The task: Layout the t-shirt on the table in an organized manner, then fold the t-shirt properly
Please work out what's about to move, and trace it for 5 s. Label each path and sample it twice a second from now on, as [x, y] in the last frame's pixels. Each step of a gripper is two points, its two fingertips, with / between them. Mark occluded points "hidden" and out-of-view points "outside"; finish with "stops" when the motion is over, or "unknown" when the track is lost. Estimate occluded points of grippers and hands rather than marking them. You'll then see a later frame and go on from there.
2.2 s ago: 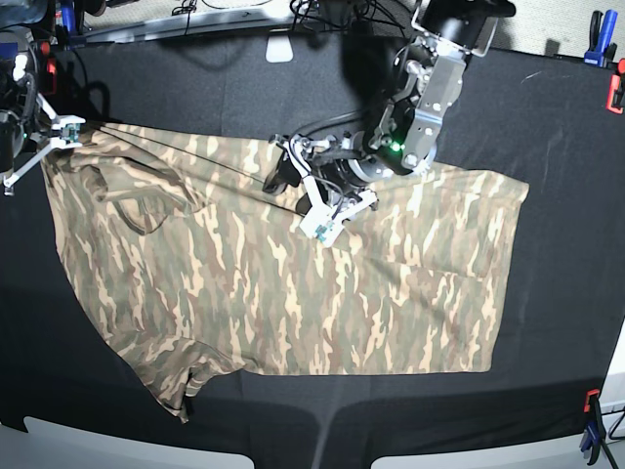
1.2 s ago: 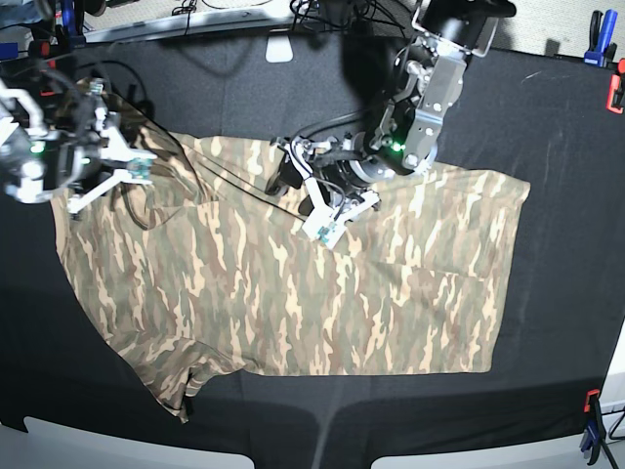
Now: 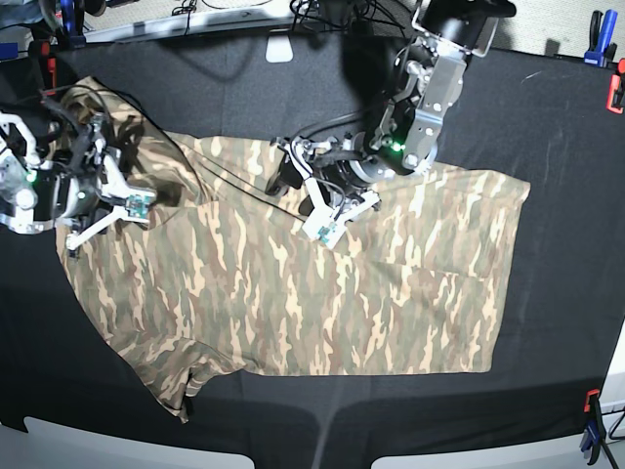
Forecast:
robot's left gripper: [314, 201]/[288, 187] [314, 201]/[288, 187] [314, 201]/[288, 186] [314, 200]/[288, 186] [314, 200]/[288, 186] [314, 199]/[288, 185] [321, 204]/[295, 188] [406, 263]/[379, 240] [506, 181]/[493, 153] [502, 185]/[490, 157] [501, 186]/[497, 176]
robot's right gripper: [123, 172]/[119, 196] [120, 203]/[120, 203] [114, 269]/[114, 269] [109, 272]/[106, 285] [136, 274]/[125, 296] [159, 228]/[149, 245] [148, 304]/[135, 318] [175, 298]/[163, 316] [129, 217]/[121, 239] [133, 184]/[126, 206] [138, 156]/[131, 178]

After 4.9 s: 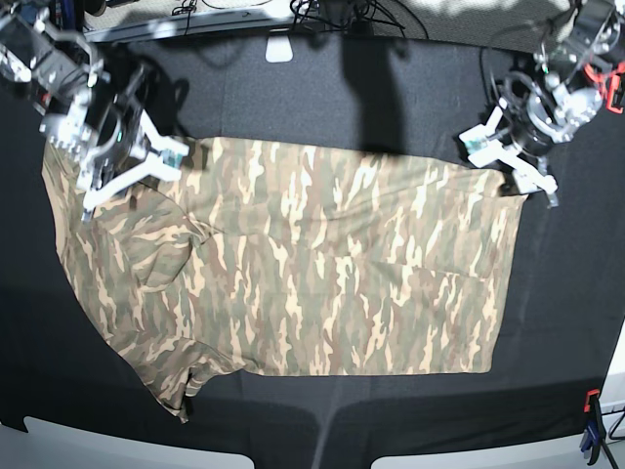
camouflage t-shirt: [276, 260] [276, 260] [276, 260] [276, 260] [276, 260] [276, 260] [278, 255] [280, 228] [282, 207] [283, 197] [283, 192]
robot's left gripper: [507, 194]/[496, 168] [472, 180]/[472, 180] [481, 185]/[481, 185] [481, 185]/[481, 185] [481, 185]/[481, 185] [492, 182]/[491, 181] [508, 168]/[507, 168] [514, 129]/[513, 128] [518, 99]/[517, 99] [518, 85]/[517, 85] [516, 76]/[516, 75]
robot's right gripper: [136, 162]/[129, 184] [120, 133]/[109, 165] [85, 131]/[76, 162] [89, 123]/[85, 137] [84, 138]/[83, 141] [75, 147]/[75, 148] [65, 145]/[65, 147] [70, 100]/[70, 101] [64, 98]/[64, 99] [54, 102]/[54, 103] [57, 91]/[57, 92]

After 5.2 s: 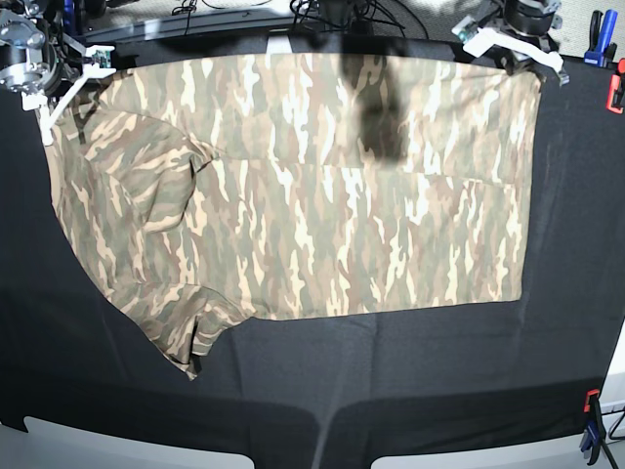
robot's left gripper: [516, 75]/[516, 75] [525, 68]/[512, 53] [564, 72]/[551, 58] [580, 93]/[568, 79] [572, 210]/[556, 198] [531, 313]/[512, 301] [549, 311]/[533, 306] [533, 296]/[520, 295] [516, 285]/[503, 286] [508, 287]/[497, 289] [506, 291]/[505, 291]
robot's right gripper: [57, 91]/[57, 92] [51, 83]/[52, 106] [108, 70]/[108, 95] [157, 117]/[148, 142] [192, 241]/[174, 263] [178, 294]/[158, 309] [175, 330]/[151, 330] [190, 318]/[166, 320] stops

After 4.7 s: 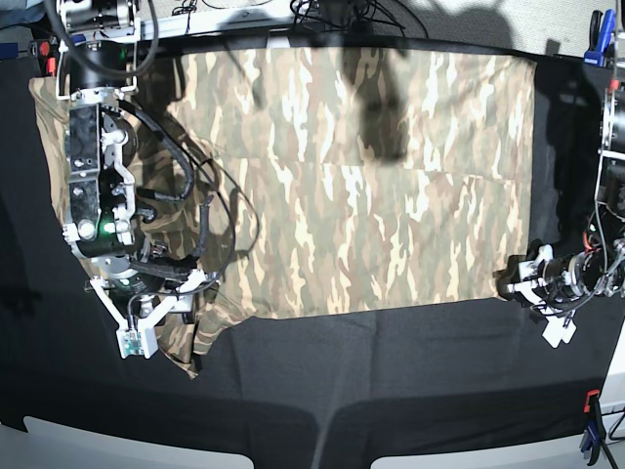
robot's left gripper: [508, 288]/[498, 289] [511, 294]/[511, 294] stops
robot's right gripper: [189, 317]/[165, 319] [189, 309]/[165, 312] [188, 300]/[165, 302] [188, 299]/[165, 302] [188, 299]/[165, 302] [188, 299]/[165, 302] [188, 335]/[164, 341] [212, 344]/[191, 350] [157, 340]/[137, 347] [157, 325]/[138, 330] [158, 362]/[138, 366]

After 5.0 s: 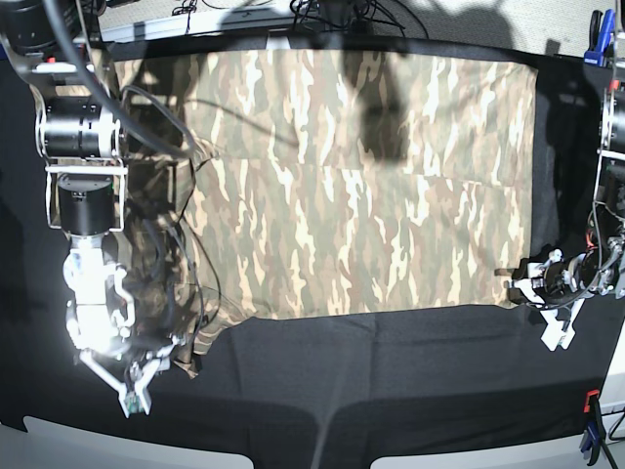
robot's right gripper: [158, 362]/[138, 366] [169, 338]/[169, 338] [180, 341]/[169, 343] [188, 319]/[162, 324] [193, 322]/[193, 322] [198, 327]/[198, 327] [157, 357]/[140, 363] [156, 340]/[141, 346] [153, 341]/[151, 342] [168, 353]/[168, 353] [185, 347]/[175, 353]

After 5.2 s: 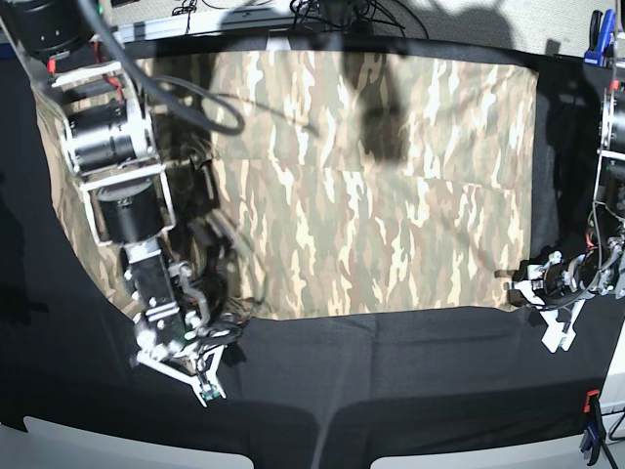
camouflage t-shirt: [281, 190] [281, 190] [281, 190] [281, 190] [281, 190] [281, 190] [282, 190] [285, 194] [284, 192] [279, 183] [272, 170]
robot's left gripper: [511, 300]/[510, 300] [511, 300]/[510, 300] [511, 300]/[510, 300] [511, 300]/[510, 300] [511, 300]/[510, 300] [511, 300]/[510, 300] [511, 302]/[511, 302] [511, 303]/[510, 303] [512, 286]/[512, 286] [521, 246]/[520, 246] [507, 208]/[506, 207]
robot's right gripper: [199, 341]/[185, 347] [206, 325]/[191, 327] [210, 321]/[195, 322] [194, 327]/[180, 326] [217, 322]/[188, 323] [212, 308]/[188, 308] [193, 312]/[192, 312] [201, 334]/[200, 334] [198, 311]/[197, 312] [196, 273]/[196, 273] [200, 239]/[195, 240]

